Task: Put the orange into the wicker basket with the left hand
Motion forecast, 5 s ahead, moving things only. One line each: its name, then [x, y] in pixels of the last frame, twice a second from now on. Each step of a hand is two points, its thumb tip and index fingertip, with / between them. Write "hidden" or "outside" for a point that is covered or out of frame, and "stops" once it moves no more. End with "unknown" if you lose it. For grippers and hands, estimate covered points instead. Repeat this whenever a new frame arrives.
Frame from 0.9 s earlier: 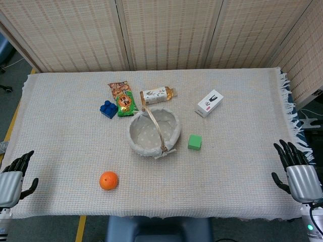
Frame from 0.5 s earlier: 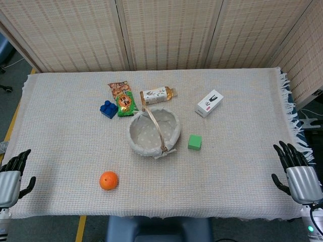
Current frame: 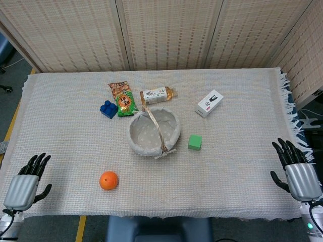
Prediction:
orange: [108, 180] [108, 180] [108, 180] [108, 180] [109, 180] [110, 179] [110, 179] [109, 175] [103, 161] [103, 142] [127, 138]
left hand: [50, 185]/[50, 156] [73, 192]/[77, 163] [87, 189]/[92, 162] [97, 190]/[102, 164] [104, 190]/[110, 164] [107, 189]/[113, 163] [108, 189]/[114, 167] [107, 186]/[113, 164] [102, 171]/[107, 149] [102, 152]/[107, 130] [125, 148]/[131, 126]
right hand: [272, 172]/[273, 143] [280, 169]/[286, 139] [278, 169]/[283, 140] [277, 170]/[282, 140] stops

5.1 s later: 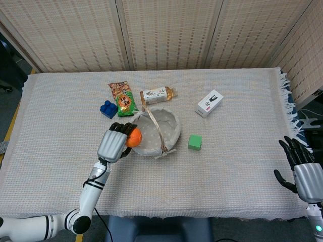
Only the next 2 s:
orange: [132, 138] [137, 132] [135, 131] [149, 130] [153, 129]
left hand: [130, 148]/[136, 126] [136, 143]/[140, 120] [134, 142]/[138, 115] [128, 141]/[130, 116] [85, 149]/[90, 124]
right hand: [275, 170]/[280, 141] [274, 171]/[278, 141] [274, 171]/[277, 141] [274, 171]/[277, 141] [271, 172]/[273, 142]

